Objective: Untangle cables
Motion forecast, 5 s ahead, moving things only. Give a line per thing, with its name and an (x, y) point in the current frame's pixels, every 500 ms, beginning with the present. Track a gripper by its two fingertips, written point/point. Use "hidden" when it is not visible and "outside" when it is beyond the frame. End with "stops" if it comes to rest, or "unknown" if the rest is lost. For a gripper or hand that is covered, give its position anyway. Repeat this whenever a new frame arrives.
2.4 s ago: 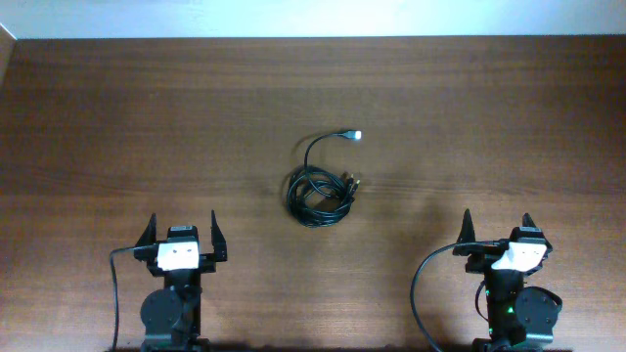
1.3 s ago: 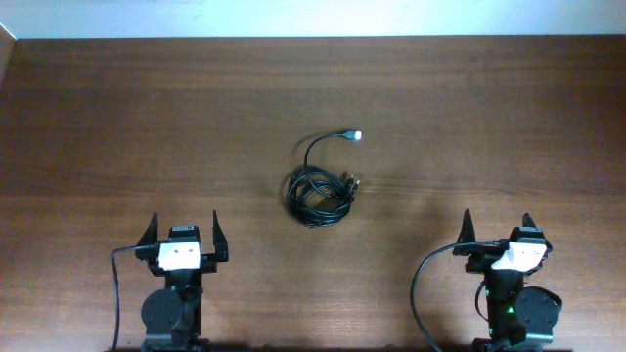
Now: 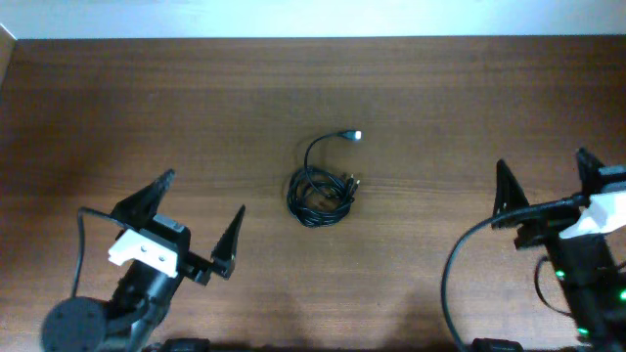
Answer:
thick black cable: (321, 189) (321, 189) (321, 189) (321, 189) (322, 190) (322, 191) (322, 191) (320, 192) (304, 151) (309, 177) (310, 215)
thin black cable: (322, 198) (322, 198) (322, 198) (322, 198) (322, 199) (323, 199) (323, 201) (321, 202) (303, 152) (306, 181) (308, 216)
thin black cable: (321, 198) (321, 198) (321, 198) (321, 199) (322, 200) (322, 200) (322, 202) (320, 203) (303, 153) (306, 182) (308, 217)
robot's left gripper: (174, 170)/(241, 203) (184, 202)/(251, 253) (235, 180)/(267, 170) (243, 198)/(290, 192) (263, 205)/(307, 203) (289, 178)/(332, 174) (272, 217)/(314, 215) (304, 216)/(313, 214) (280, 156)/(282, 155) (267, 174)/(269, 174) (292, 181)/(294, 183)
robot's right gripper: (501, 160)/(575, 150) (480, 195)/(549, 170) (469, 151)/(524, 147) (464, 157)/(517, 154) (462, 166)/(514, 164) (459, 162)/(510, 162) (460, 168)/(512, 167) (459, 166)/(510, 163) (448, 166)/(496, 161) (347, 174)/(375, 136) (339, 166)/(358, 178)

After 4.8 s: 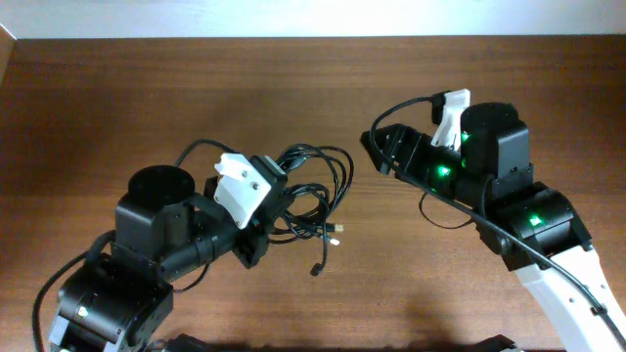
thick black cable: (312, 194) (307, 236) (305, 232) (305, 217) (314, 178) (318, 143) (320, 151) (326, 162) (340, 123) (353, 111) (369, 102)
thin black cable: (308, 198) (308, 233) (306, 230) (306, 217) (314, 179) (318, 146) (321, 155) (327, 167) (335, 129) (348, 117) (365, 110)
thin black cable: (308, 200) (307, 234) (305, 231) (305, 218) (314, 180) (318, 147) (321, 156) (327, 168) (338, 131) (350, 119) (366, 111)
robot's left gripper: (288, 194)/(291, 197) (274, 187)/(306, 218) (267, 222)/(307, 228) (299, 188)/(299, 188) (288, 153)/(288, 154) (313, 169)/(313, 169) (283, 186)/(283, 186) (305, 188)/(306, 188) (315, 181)/(315, 181) (309, 193)/(309, 194) (332, 126)/(332, 126)
robot's right gripper: (366, 136)/(397, 148) (341, 161)/(367, 161) (374, 151)/(418, 142) (376, 155)/(423, 143) (358, 135)/(400, 126) (326, 138)/(328, 138) (437, 80)/(437, 80) (341, 135)/(348, 142) (365, 100)/(365, 100) (461, 59)/(469, 68) (381, 115)/(381, 115)

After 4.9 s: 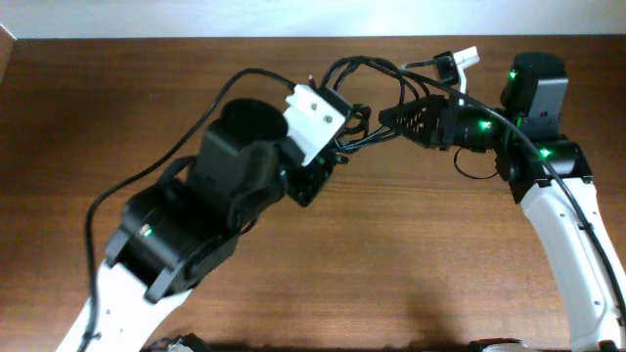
thick black cable: (363, 106) (359, 110) (348, 118) (386, 135) (390, 127) (364, 102) (364, 100) (349, 100) (275, 125) (222, 151) (253, 162)
thin black cable: (360, 112) (364, 117) (366, 126) (402, 144) (388, 148) (355, 147) (354, 140) (342, 137) (302, 153) (279, 184) (279, 184)
thin black cable: (361, 114) (366, 119) (369, 128) (402, 146) (388, 145) (356, 137) (355, 132) (344, 130) (304, 139) (280, 162) (275, 176)
robot's left gripper: (327, 129)/(328, 129) (310, 107)/(311, 108) (267, 102)/(272, 101) (180, 93)/(207, 84) (204, 115)/(273, 113) (259, 128)/(308, 140) (278, 144)/(315, 127) (304, 121)/(304, 121) (149, 125)/(149, 125) (123, 125)/(123, 125) (227, 97)/(227, 97)
robot's right gripper: (381, 117)/(381, 117) (381, 143)/(381, 143) (417, 145)/(417, 145) (464, 145)/(464, 145) (385, 78)/(386, 78) (387, 75)/(387, 75) (386, 78)/(386, 78) (386, 80)/(386, 80) (411, 95)/(411, 95) (488, 93)/(537, 110) (380, 143)/(410, 124)

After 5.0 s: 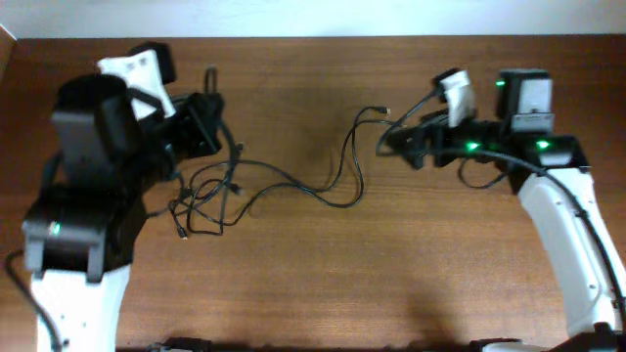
thick black cable: (250, 163) (291, 140) (290, 153) (291, 154) (313, 140) (419, 123) (389, 161) (375, 197) (356, 180) (314, 143) (302, 127)
thin black cable: (277, 185) (316, 169) (332, 186) (334, 186) (348, 163) (437, 151) (422, 195) (423, 226) (416, 216) (392, 192) (374, 179)
thin black cable: (272, 177) (312, 159) (325, 179) (328, 180) (343, 153) (431, 133) (407, 185) (407, 216) (401, 207) (376, 182) (358, 165)
robot's left gripper: (220, 98)/(220, 98) (255, 75)/(260, 77) (251, 69)/(256, 72) (258, 77)/(261, 79) (259, 78)/(263, 81) (219, 68)/(249, 84) (276, 111)/(313, 128) (337, 118)/(365, 154) (375, 130)/(375, 130) (257, 32)/(257, 32) (256, 4)/(256, 4)
robot's right gripper: (385, 140)/(417, 122) (321, 196)/(337, 152) (308, 201)/(318, 154) (288, 172)/(294, 154) (335, 119)/(335, 119) (491, 105)/(491, 105) (437, 46)/(437, 45) (454, 42)/(454, 41) (459, 31)/(459, 31) (412, 94)/(430, 86) (291, 149)/(297, 100)

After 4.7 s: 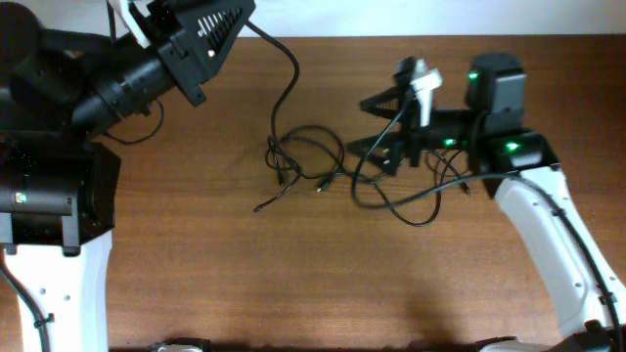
thick black cable: (298, 127) (304, 126) (323, 140) (428, 134) (450, 136) (521, 174) (579, 206) (585, 214) (582, 219) (585, 210) (522, 160)
thin black cable: (373, 179) (375, 179) (375, 179) (396, 175) (404, 179) stops
thin black cable: (356, 165) (360, 165) (360, 164) (425, 155) (388, 193) (370, 205) stops
robot's left gripper: (248, 1)/(248, 1) (278, 10)/(278, 10) (268, 6)/(298, 23) (265, 28)/(303, 40) (342, 107)/(351, 141) (359, 138)/(377, 178) (356, 137)/(375, 177) (354, 138)/(374, 178) (349, 142)/(371, 180) (348, 141)/(371, 180) (393, 108)/(403, 135)
robot's right gripper: (349, 145)/(361, 106) (277, 143)/(280, 117) (350, 58)/(350, 58) outside outside outside outside outside outside outside (526, 36)/(591, 11)

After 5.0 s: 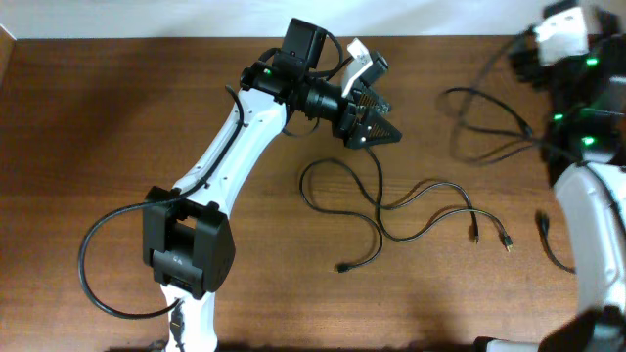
thick black cable: (522, 160) (475, 167) (474, 164) (463, 159) (485, 183) (555, 248) (578, 274) (577, 272) hidden hidden hidden
robot's left gripper: (393, 108)/(403, 135) (374, 111)/(378, 114) (425, 125)/(425, 125) (397, 24)/(397, 24) (414, 24)/(414, 42) (416, 49)/(409, 69) (335, 23)/(331, 41) (270, 142)/(301, 131) (247, 133)/(292, 132) (254, 156)/(297, 154) (242, 147)/(289, 150)
robot's right gripper: (526, 36)/(591, 11) (521, 23)/(593, 11) (539, 19)/(601, 21) (457, 110)/(484, 83) (455, 77)/(455, 77) outside (572, 226)/(577, 275) (588, 242)/(584, 292) (579, 281)/(579, 289) outside (435, 160)/(464, 148)

